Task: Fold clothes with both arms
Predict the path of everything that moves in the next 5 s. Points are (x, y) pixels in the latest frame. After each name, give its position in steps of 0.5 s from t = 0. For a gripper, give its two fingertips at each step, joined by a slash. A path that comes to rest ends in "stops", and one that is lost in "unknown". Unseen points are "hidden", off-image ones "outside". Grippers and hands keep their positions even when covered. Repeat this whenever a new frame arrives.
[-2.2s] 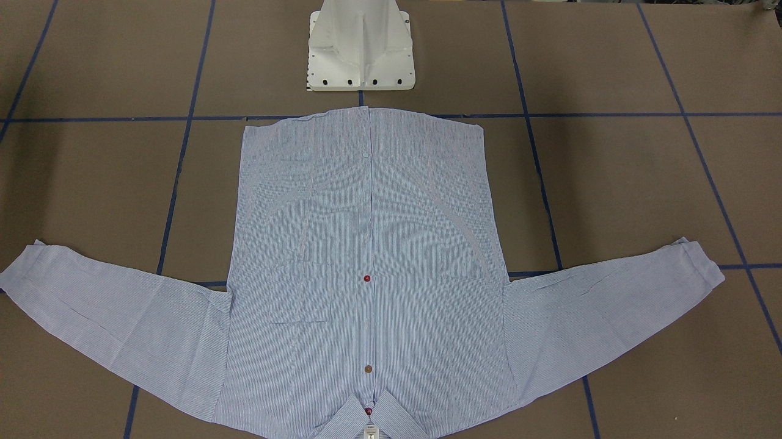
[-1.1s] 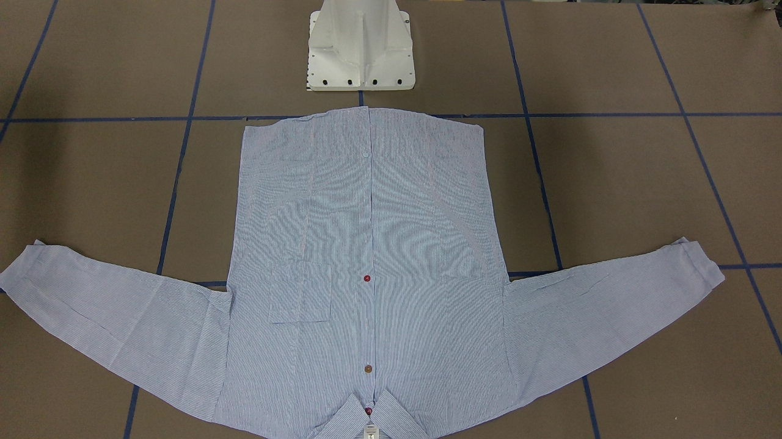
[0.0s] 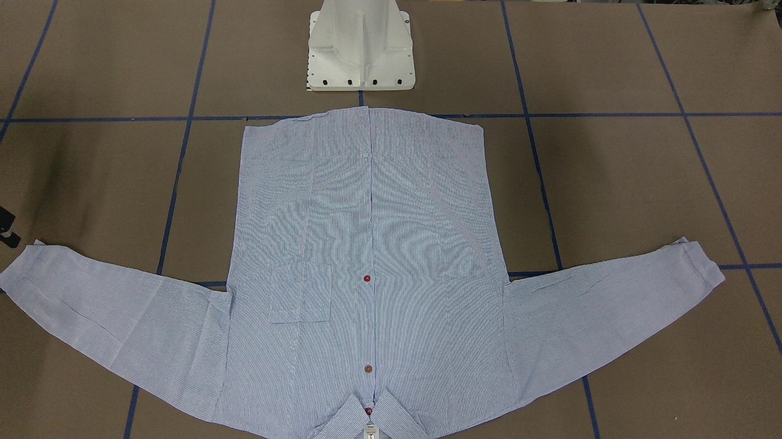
light blue striped shirt: (364, 290) (364, 290) (364, 290) (364, 290) (364, 290) (364, 290) (364, 290) (369, 290) (382, 289) (394, 288) (397, 287)
robot's right gripper: (14, 243)/outside (40, 249)/(0, 253) (42, 248)/(8, 252) (48, 247)/(15, 251) (48, 248)/(20, 251) (44, 249)/(28, 251) (38, 248)/(36, 249) (56, 252)/(55, 252) (127, 261)/(126, 261) (268, 275)/(267, 275) (384, 287)/(384, 287)

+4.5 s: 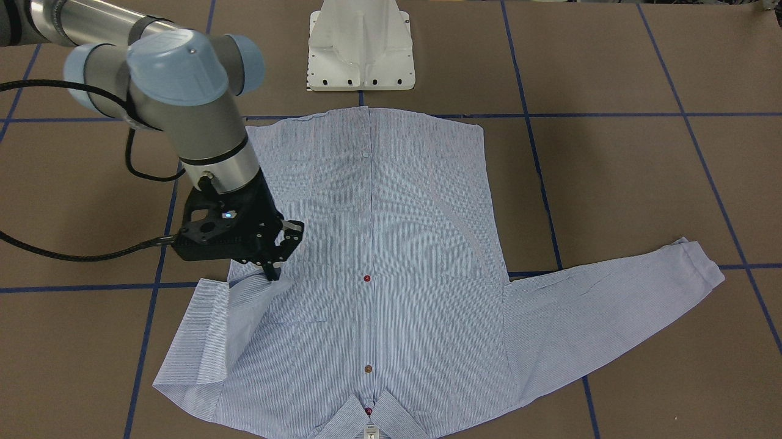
robot's left gripper: outside outside outside outside outside outside outside/(774, 197) (777, 231)/(733, 224) (756, 242)/(714, 237) (723, 246)/(684, 241) (708, 247)/(669, 241)
robot's right gripper: (273, 276)/(273, 276) (387, 287)/(387, 287) (425, 273)/(424, 273) (464, 265)/(443, 266) (485, 256)/(431, 255) (375, 264)/(315, 266) (211, 242)/(148, 253) (115, 232)/(49, 247) (101, 232)/(39, 248) stops

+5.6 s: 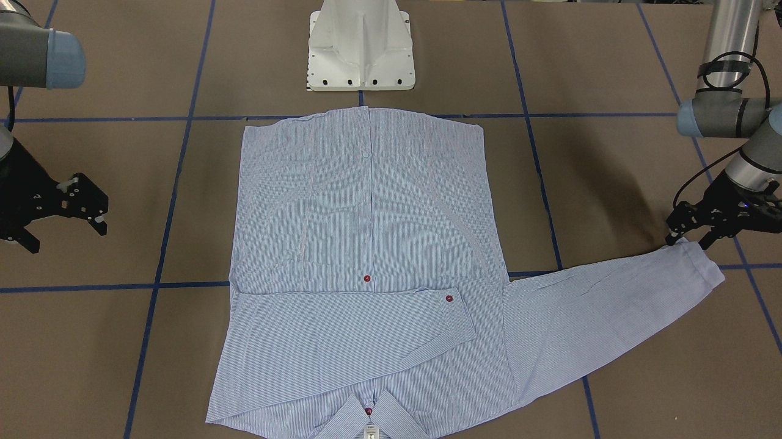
light blue striped shirt: (403, 284) (403, 284) (403, 284) (402, 284) (395, 284) (388, 283) (380, 281) (372, 279) (368, 278) stops
robot's left gripper: (702, 246)/(667, 242) (691, 247)/(671, 245) (680, 245)/(679, 245) (668, 237)/(668, 237) (651, 246)/(650, 246) (584, 252)/(583, 252) (468, 265)/(467, 265) (372, 254)/(371, 254) (318, 227)/(317, 227) (295, 222)/(289, 223) (300, 198)/(252, 198)
robot's right gripper: (104, 232)/(42, 248) (104, 232)/(42, 248) (104, 232)/(42, 248) (106, 232)/(43, 248) (106, 232)/(43, 248) (107, 232)/(45, 248) (109, 233)/(47, 248) (109, 232)/(47, 248) (110, 233)/(48, 248) (112, 233)/(50, 247) (124, 229)/(63, 242)

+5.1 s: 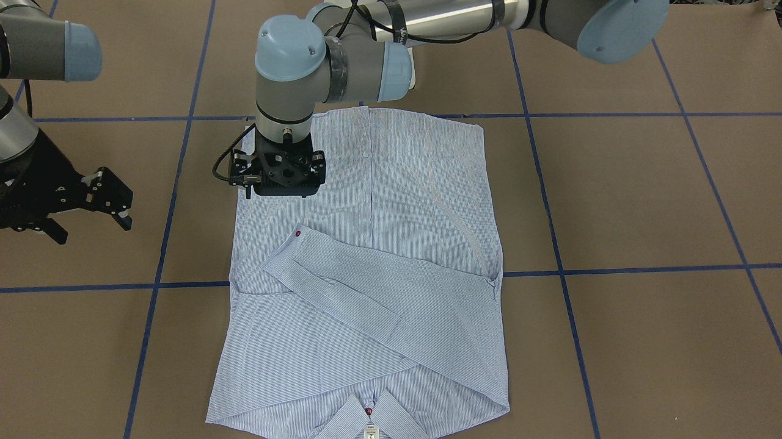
robot's left gripper: (304, 193)/(255, 193) (385, 159)/(338, 154) (445, 131)/(402, 124) (476, 116)/(437, 112) (495, 122)/(459, 121) (487, 128)/(458, 127) (482, 133)/(463, 133) stops
robot's right gripper: (130, 226)/(70, 239) (207, 184)/(155, 191) (247, 139)/(202, 142) (260, 118)/(219, 120) stops

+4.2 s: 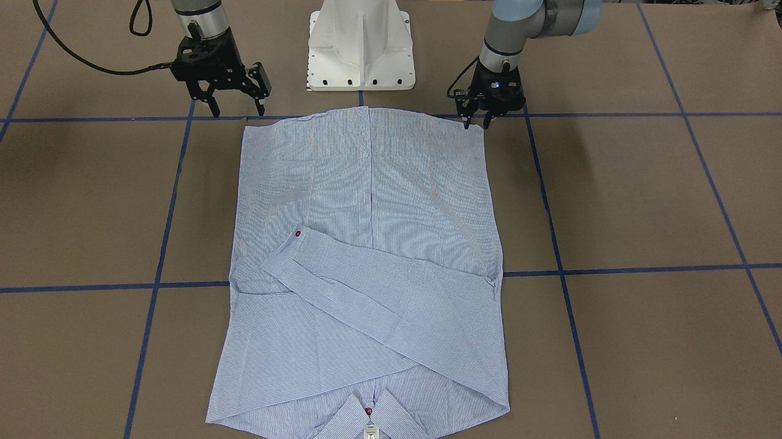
robot's left gripper: (484, 127)/(466, 127) (485, 129)/(467, 128) (484, 130)/(466, 130) (477, 131)/(467, 130) (471, 129)/(471, 129) (468, 128)/(468, 128) (466, 126)/(465, 126) (465, 124)/(464, 124) (463, 122)/(463, 122) stops
robot's right gripper: (261, 115)/(220, 117) (261, 115)/(220, 117) (261, 115)/(220, 117) (261, 115)/(220, 117) (261, 115)/(220, 116) (265, 115)/(226, 117) (272, 120)/(237, 122) (263, 126)/(242, 126) (258, 128)/(238, 129) (254, 128)/(249, 129) (253, 126)/(253, 126)

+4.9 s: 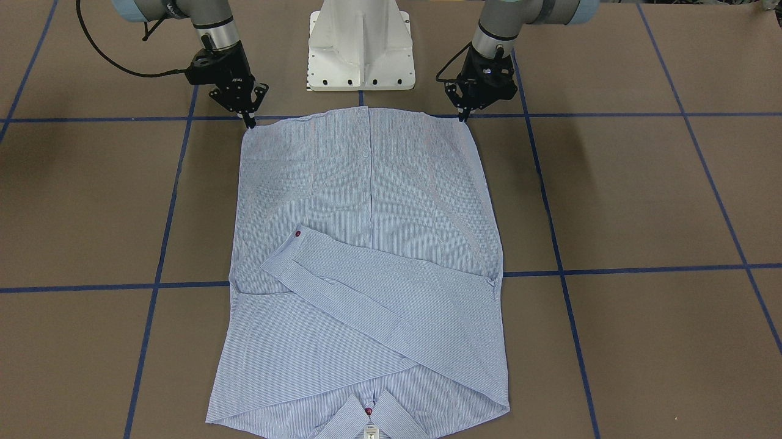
light blue striped shirt: (365, 277) (367, 235) (368, 194) (372, 189) (377, 217) (379, 231) (379, 235) stops
robot's left gripper: (462, 120)/(462, 119) (456, 65)/(455, 65) outside (465, 96)/(464, 96) (502, 145)/(501, 145) (504, 183)/(504, 183) (502, 231)/(502, 231) (503, 252)/(503, 252) (505, 250)/(505, 250) (507, 247)/(507, 247) (514, 256)/(513, 257)
robot's right gripper: (253, 127)/(252, 128) (254, 83)/(253, 84) (234, 26)/(234, 26) (255, 98)/(255, 98) (238, 155)/(237, 155) (240, 194)/(240, 194) (247, 247)/(246, 247) (249, 271)/(249, 271) (265, 273)/(265, 273) (266, 271)/(265, 271) (253, 271)/(251, 271)

